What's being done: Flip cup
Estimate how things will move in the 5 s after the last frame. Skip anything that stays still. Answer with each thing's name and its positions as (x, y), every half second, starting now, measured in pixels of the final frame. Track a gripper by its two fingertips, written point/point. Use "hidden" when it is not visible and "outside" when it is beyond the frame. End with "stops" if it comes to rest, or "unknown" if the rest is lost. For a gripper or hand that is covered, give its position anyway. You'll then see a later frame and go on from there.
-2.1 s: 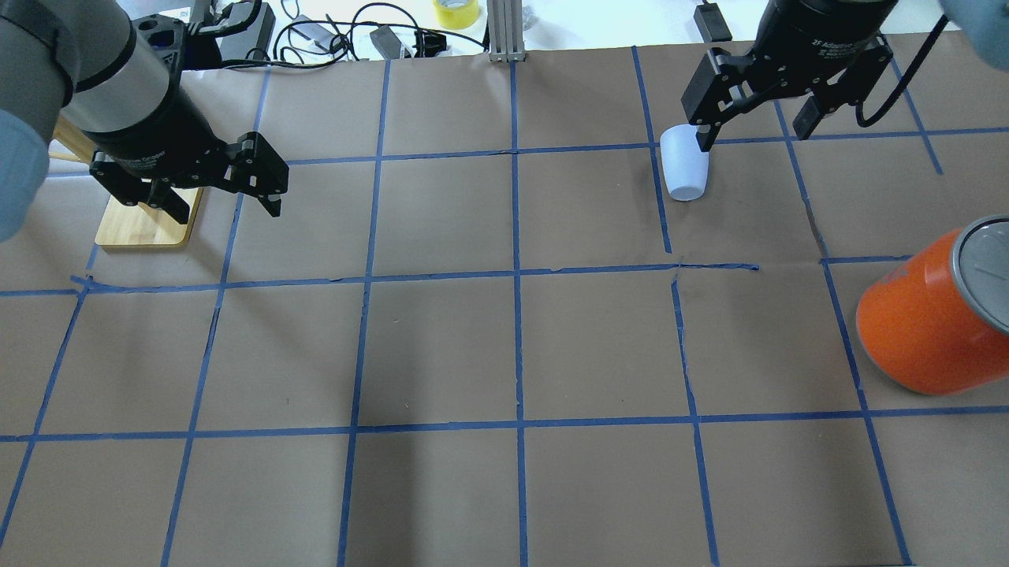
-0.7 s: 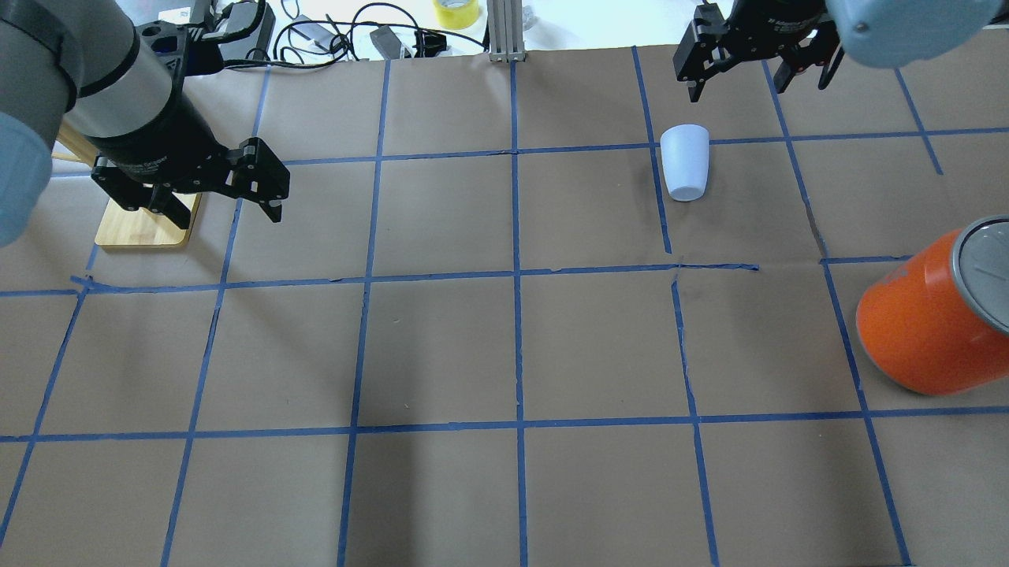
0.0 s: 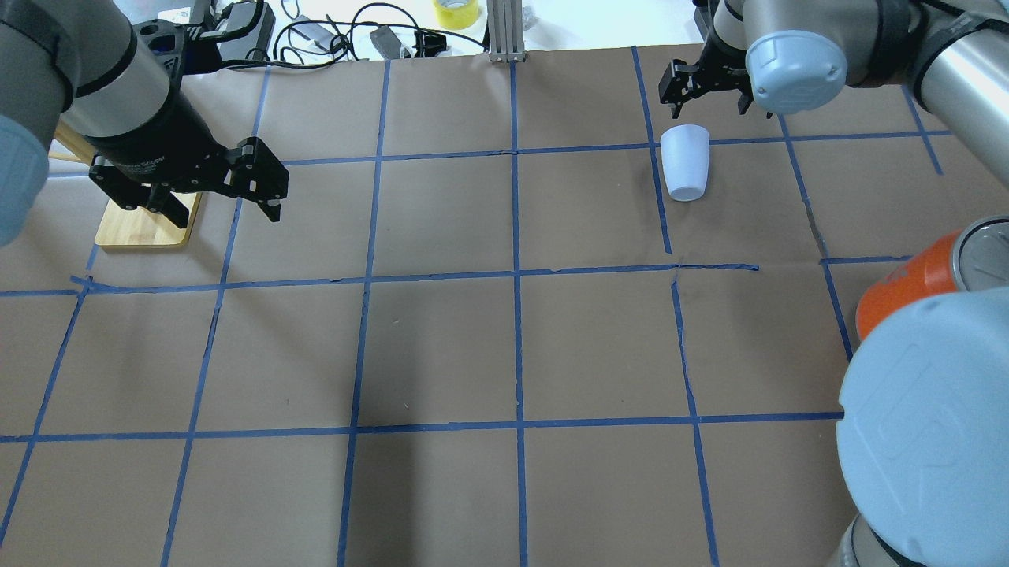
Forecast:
pale blue cup: (684, 162) (684, 162) (684, 162) (684, 162) (684, 162) (685, 160) (676, 155) (633, 156) hidden hidden hidden
robot's right gripper: (679, 112)/(741, 108) (670, 128)/(726, 126) (667, 139)/(721, 138) (662, 150)/(714, 149) (662, 157)/(709, 156) (672, 158)/(698, 158) (676, 145)/(691, 145) (626, 146)/(643, 144) (537, 183)/(553, 178) (487, 212)/(499, 202) (476, 239)/(483, 225)

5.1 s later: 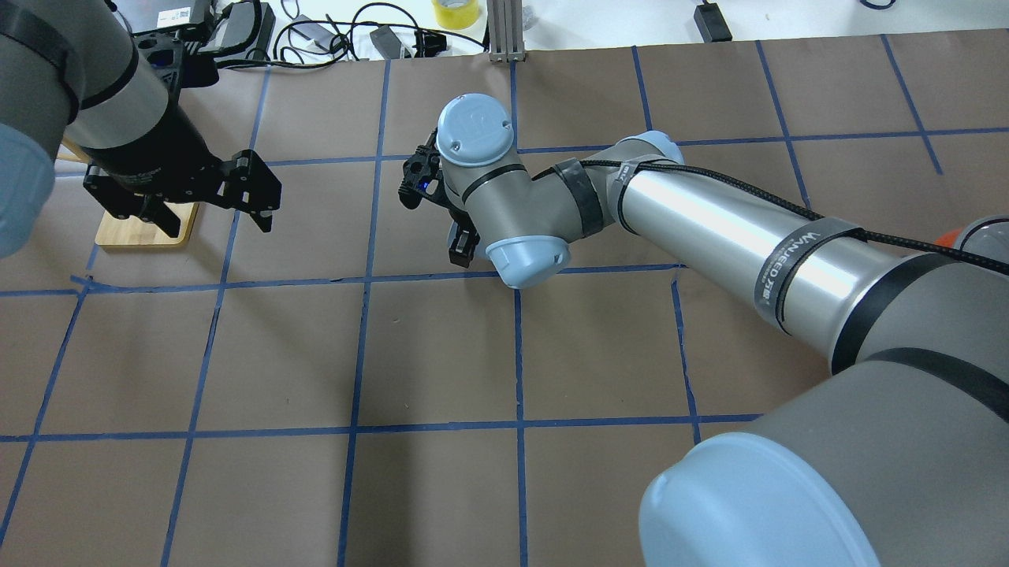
robot's left gripper: (182, 230)/(266, 225) (178, 230)/(262, 226) (179, 230)/(263, 226) (180, 230)/(264, 226) (183, 230)/(266, 226) (182, 233)/(266, 229) (187, 244)/(269, 239) (240, 223)/(311, 216) (330, 214)/(386, 199) (383, 230)/(429, 210) (424, 245)/(467, 226)
robot's right gripper: (474, 242)/(480, 228) (467, 253)/(468, 238) (471, 262)/(472, 247) (472, 266)/(472, 250) (465, 283)/(468, 234) (472, 268)/(478, 217) (514, 226)/(531, 176) (571, 209)/(602, 159) (637, 195)/(695, 151) (666, 153)/(747, 130) (679, 146)/(767, 135)

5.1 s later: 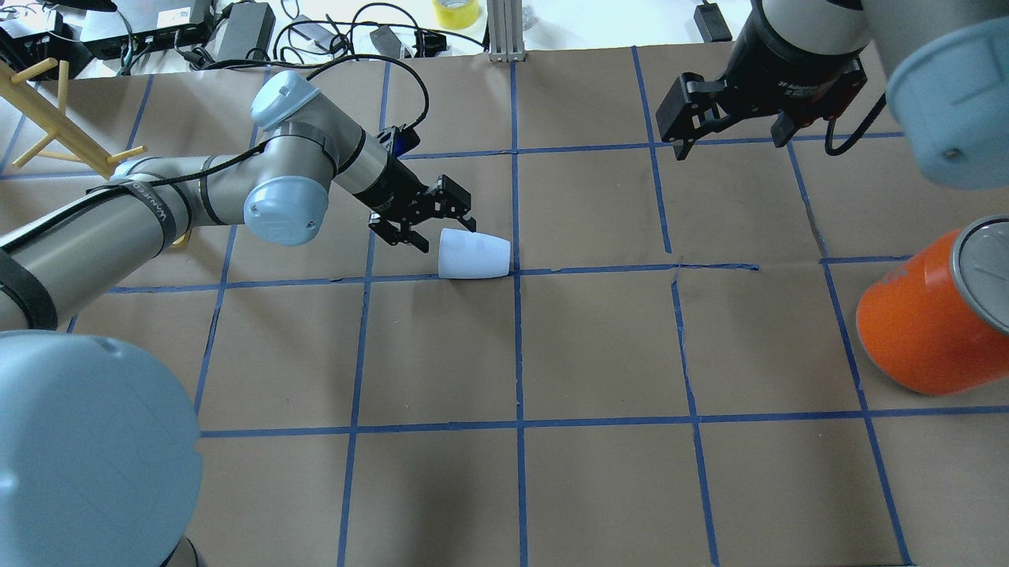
pale blue cup: (475, 254) (475, 254) (424, 228) (367, 200) (318, 180) (280, 171) (287, 192) stops
robot's left gripper: (427, 247)/(471, 228) (443, 255)/(485, 237) (458, 244)/(473, 238) (408, 199)/(411, 198) (329, 155)/(332, 156) (298, 162)/(301, 162) (304, 182)/(307, 182) (289, 176)/(320, 180) (257, 153)/(317, 158) (198, 150)/(276, 149) (184, 195)/(270, 187)
robot's right gripper: (681, 150)/(770, 139) (689, 167)/(780, 155) (702, 159)/(794, 149) (720, 157)/(814, 148) stops

